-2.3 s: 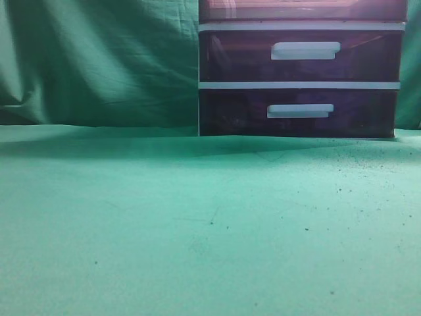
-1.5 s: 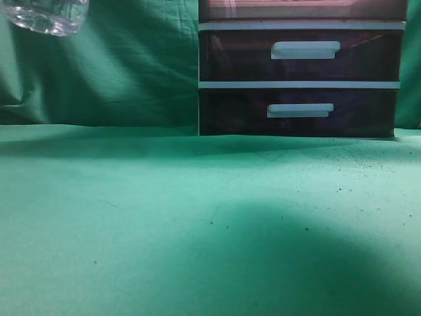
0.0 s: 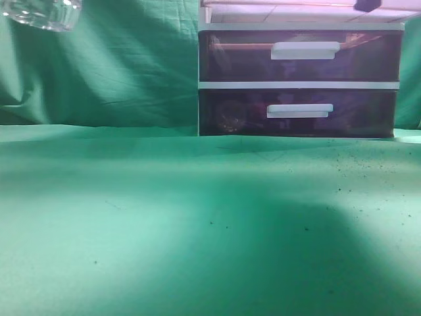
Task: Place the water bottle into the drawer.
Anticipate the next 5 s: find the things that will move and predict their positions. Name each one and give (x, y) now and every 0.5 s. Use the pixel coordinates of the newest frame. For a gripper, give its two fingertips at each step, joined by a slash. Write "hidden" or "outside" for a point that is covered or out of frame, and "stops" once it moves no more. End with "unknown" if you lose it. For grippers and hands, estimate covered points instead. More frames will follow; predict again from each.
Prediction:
clear plastic water bottle: (43, 13) hidden hidden hidden (236, 9) (237, 9) (298, 6) (312, 6) (298, 9) (283, 10) (283, 11)
black robot gripper: (356, 7)/(368, 11) (369, 6)/(382, 10) (379, 6)/(393, 9) (379, 6)/(393, 9) (380, 7)/(393, 11) (379, 7)/(393, 11) (379, 7)/(393, 11) (378, 7)/(393, 11) (371, 15)/(384, 17) (329, 26)/(341, 27) (304, 21)/(316, 23)

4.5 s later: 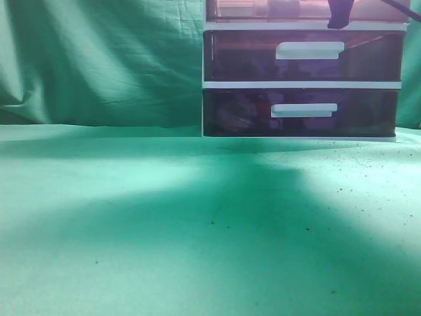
black robot gripper: (330, 26)/(342, 27) (306, 22)/(317, 24) (264, 10)/(277, 13) outside outside outside outside outside outside outside outside

